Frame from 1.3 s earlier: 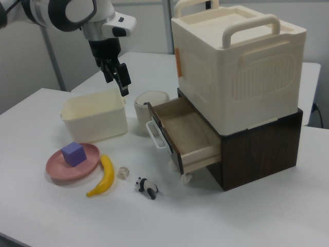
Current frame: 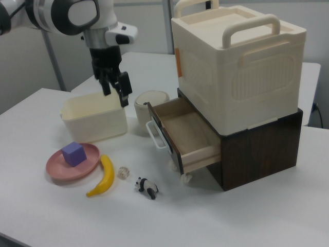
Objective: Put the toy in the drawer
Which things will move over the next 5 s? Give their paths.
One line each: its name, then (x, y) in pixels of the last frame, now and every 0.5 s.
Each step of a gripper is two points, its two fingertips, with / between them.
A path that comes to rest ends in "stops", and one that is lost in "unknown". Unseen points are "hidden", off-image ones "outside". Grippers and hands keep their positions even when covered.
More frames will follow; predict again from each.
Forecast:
black and white panda toy: (147, 187) (147, 187) (147, 187) (147, 188) (147, 189) (147, 181) (147, 167) (140, 123) (156, 108) (170, 112) (179, 126)
gripper: (126, 106)/(110, 95) (120, 154)/(114, 139) (135, 175)/(137, 157) (144, 195)/(145, 177) (148, 196)/(148, 181) (150, 194)/(150, 188) (144, 178)/(143, 173) (132, 131)/(130, 126) (148, 115)/(148, 109) (165, 115)/(165, 109) (176, 121)/(177, 114)

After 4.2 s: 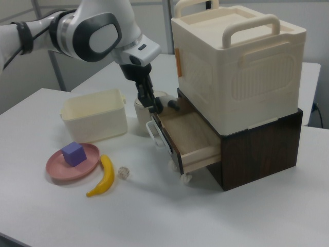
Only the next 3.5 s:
black and white panda toy: (164, 103) (174, 118) (184, 132) (191, 143) (189, 142) stops
gripper: (156, 111)/(156, 105) (169, 117)/(170, 111) (184, 126)/(184, 119) (184, 129)/(187, 110) (177, 123)/(179, 105) (162, 113)/(152, 100) (138, 104)/(122, 95) (132, 98)/(109, 91)

